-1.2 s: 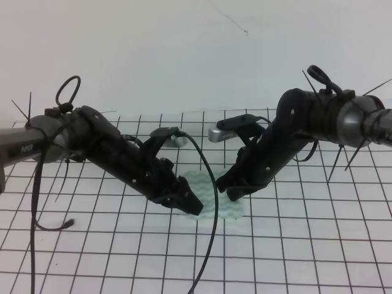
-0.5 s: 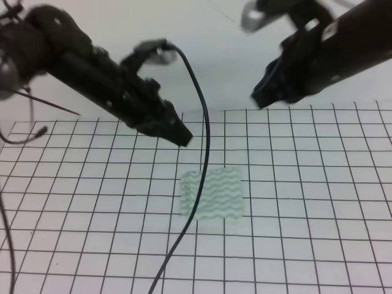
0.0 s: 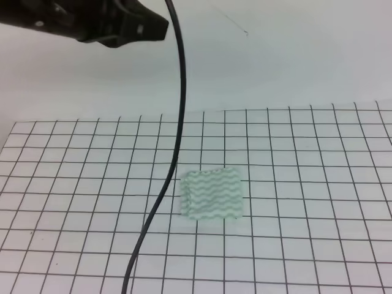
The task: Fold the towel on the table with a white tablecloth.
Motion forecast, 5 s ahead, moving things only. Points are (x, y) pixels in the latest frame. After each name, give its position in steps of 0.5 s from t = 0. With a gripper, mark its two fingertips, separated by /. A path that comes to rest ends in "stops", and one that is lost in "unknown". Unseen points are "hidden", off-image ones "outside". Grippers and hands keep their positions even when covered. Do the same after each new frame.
robot's left gripper: (166, 36)/(166, 36) (144, 113)/(144, 113) (127, 179)/(127, 179) (120, 182)/(120, 182) (43, 163)/(43, 163) outside outside outside stops

